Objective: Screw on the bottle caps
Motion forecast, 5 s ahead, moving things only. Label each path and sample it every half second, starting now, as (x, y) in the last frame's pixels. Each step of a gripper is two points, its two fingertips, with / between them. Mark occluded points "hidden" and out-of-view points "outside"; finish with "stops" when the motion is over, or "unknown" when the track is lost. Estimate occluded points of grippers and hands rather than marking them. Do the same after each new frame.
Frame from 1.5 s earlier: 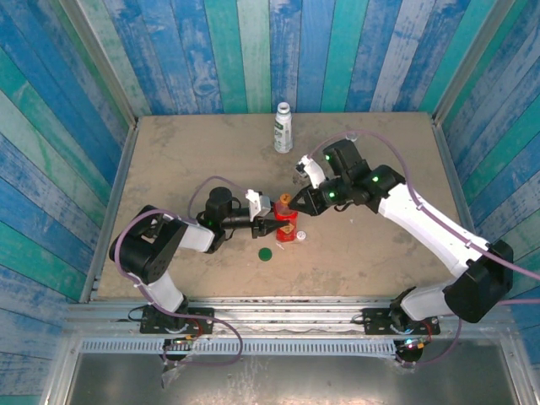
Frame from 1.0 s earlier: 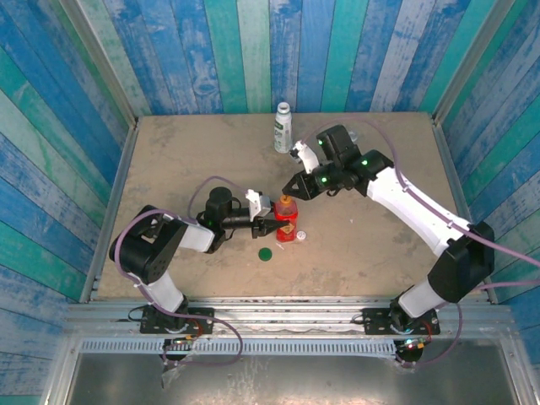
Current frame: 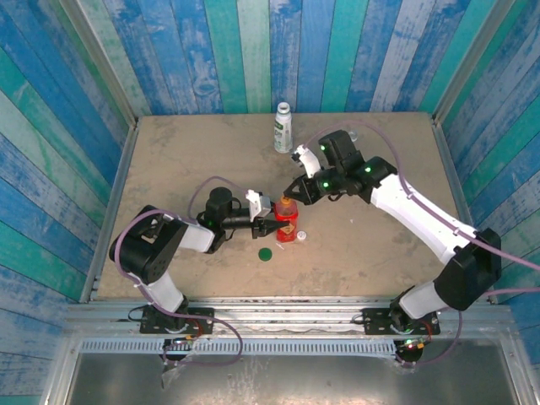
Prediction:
red-labeled tea bottle: (286, 220) (280, 211) (273, 202) (267, 201) (265, 198) (261, 190) (262, 185) (268, 197) (270, 200) (268, 197) (268, 191)
orange bottle cap: (286, 199) (283, 194) (279, 189) (284, 197) (283, 195) (284, 185) (290, 185) (294, 198) (293, 202) (292, 197) (292, 187)
robot's left gripper: (286, 209)/(288, 223) (284, 207)/(287, 220) (272, 193)/(279, 207) (269, 193)/(276, 207) (269, 195)/(276, 209) (265, 189)/(273, 202) (267, 181)/(275, 194) (275, 192)/(281, 206) (277, 194)/(283, 209) (277, 195)/(282, 209) (273, 184)/(280, 197)
robot's right gripper: (285, 194)/(287, 193) (293, 215)/(297, 211) (300, 215)/(306, 193) (288, 206)/(286, 185) (286, 205)/(284, 191) (283, 196)/(284, 187) (287, 191)/(299, 185) (304, 207)/(308, 184) (299, 212)/(297, 194) (295, 207)/(294, 197) (289, 189)/(296, 185)

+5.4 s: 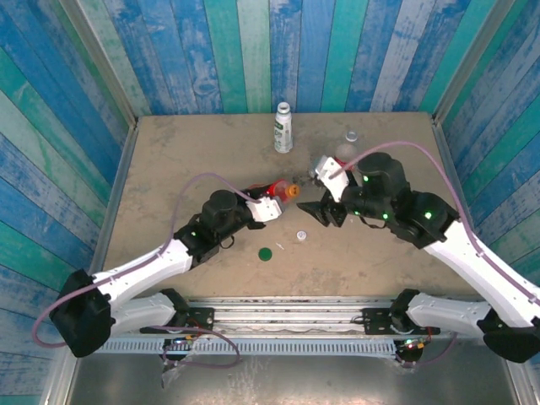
red-labeled tea bottle: (271, 193) (270, 197) (269, 197) (270, 196) (273, 194) (274, 197) (273, 198) (273, 198) (273, 196) (277, 196) (282, 201)
orange bottle cap: (293, 191) (296, 198) (293, 198) (295, 197) (302, 196) (301, 200) (300, 202) (299, 201) (298, 196) (295, 190) (293, 190)
robot's left gripper: (272, 187)/(279, 201) (274, 192)/(279, 207) (275, 193)/(280, 207) (275, 190)/(280, 204) (279, 188)/(284, 202) (281, 193)/(285, 207) (282, 194)/(285, 209) (281, 195)/(285, 210) (279, 192)/(283, 206) (280, 190)/(285, 205) (285, 193)/(289, 208)
robot's right gripper: (298, 204)/(311, 182) (300, 213)/(299, 194) (295, 209)/(294, 195) (293, 201)/(295, 191) (296, 197)/(308, 187) (306, 204)/(308, 182) (303, 210)/(302, 195) (301, 208)/(301, 198) (296, 200)/(303, 196) (302, 199)/(315, 179) (296, 199)/(302, 179)

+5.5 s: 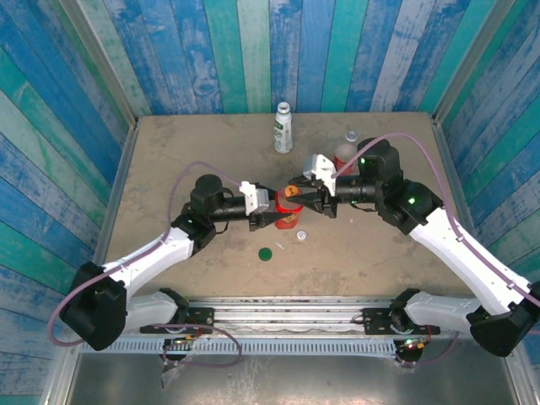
red-labeled tea bottle: (288, 208) (286, 202) (284, 190) (271, 180) (258, 171) (253, 170) stops
orange bottle cap: (291, 191) (289, 181) (291, 169) (274, 157) (257, 146) (252, 146) stops
robot's left gripper: (289, 198)/(291, 213) (286, 190)/(290, 205) (283, 179)/(291, 191) (258, 179)/(280, 202) (235, 186)/(261, 203) (236, 191)/(261, 208) (251, 191)/(274, 211) (302, 164)/(322, 186) (333, 143)/(353, 161) (338, 145)/(359, 162) (341, 149)/(358, 162)
robot's right gripper: (288, 198)/(290, 184) (285, 187)/(288, 177) (287, 171)/(296, 166) (291, 165)/(299, 160) (253, 146)/(259, 141) (244, 149)/(250, 144) (257, 139)/(277, 124) (332, 139)/(360, 130) (372, 146)/(403, 140) (373, 151)/(405, 146) (373, 152)/(405, 146)

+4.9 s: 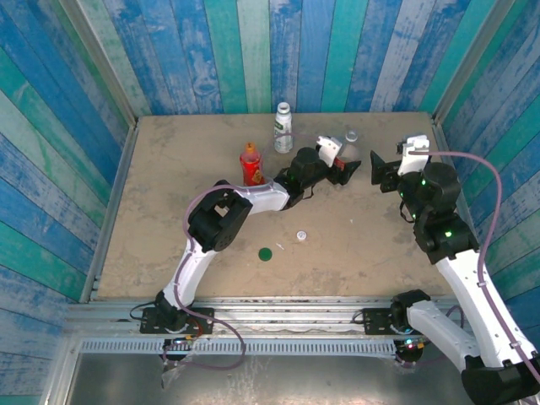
clear plastic bottle: (344, 159) (344, 159) (333, 172) (311, 183) (292, 193) (290, 198) stops
robot's left gripper: (340, 148)/(359, 163) (342, 151)/(356, 163) (332, 161)/(345, 174) (303, 175)/(314, 189) (290, 184)/(300, 201) (289, 187)/(298, 204) (290, 186)/(299, 204) (289, 183)/(300, 203) (289, 182)/(300, 203) (290, 183)/(301, 205) (294, 183)/(303, 202)
robot's right gripper: (373, 152)/(405, 146) (372, 154)/(402, 148) (366, 158)/(395, 152) (348, 174)/(373, 164) (317, 211)/(337, 196) (307, 239)/(324, 224) stops

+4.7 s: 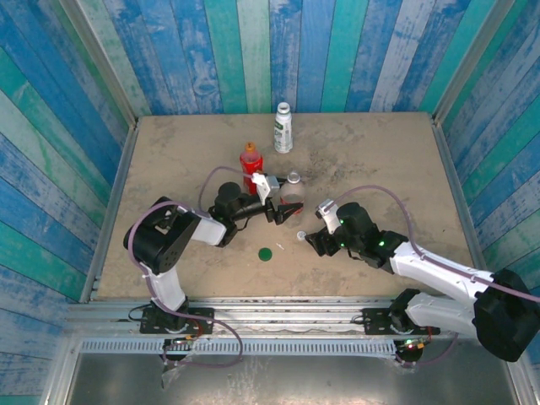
clear plastic bottle: (293, 199) (293, 199) (289, 202) (281, 208) (280, 207) (279, 207) (279, 207) (279, 207) (280, 207) (281, 208) (285, 211)
robot's left gripper: (291, 182)/(302, 204) (294, 184)/(302, 202) (289, 187)/(298, 203) (280, 192)/(290, 209) (278, 192)/(289, 208) (278, 191)/(289, 208) (278, 191)/(289, 208) (278, 191)/(289, 208) (278, 192)/(289, 209) (280, 193)/(291, 210) (286, 196)/(295, 214)
robot's right gripper: (307, 237)/(325, 223) (307, 237)/(325, 223) (311, 230)/(331, 218) (307, 235)/(326, 223) (298, 236)/(308, 229) (296, 237)/(304, 232) (296, 237)/(304, 232) (297, 237)/(303, 232) (299, 230)/(305, 225) (300, 213)/(308, 207) (301, 192)/(309, 186)

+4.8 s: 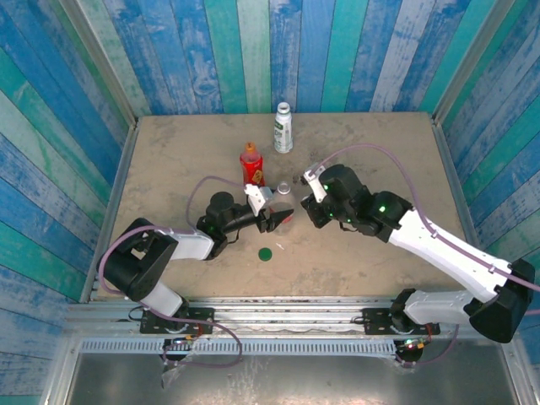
clear plastic bottle: (283, 209) (289, 213) stops
white bottle cap: hidden (294, 180) (294, 184) (293, 190) (292, 194) (292, 192) hidden hidden (295, 192) stops
robot's left gripper: (283, 193)/(292, 211) (292, 200)/(299, 217) stops
robot's right gripper: (303, 204)/(311, 198) (294, 182)/(302, 175) (290, 189)/(297, 182) (289, 190)/(296, 183) (290, 193)/(297, 186) (289, 190)/(296, 184) (290, 197)/(298, 190) (289, 200)/(307, 183) (294, 186)/(300, 181) (293, 190)/(296, 186) (291, 191)/(298, 185)

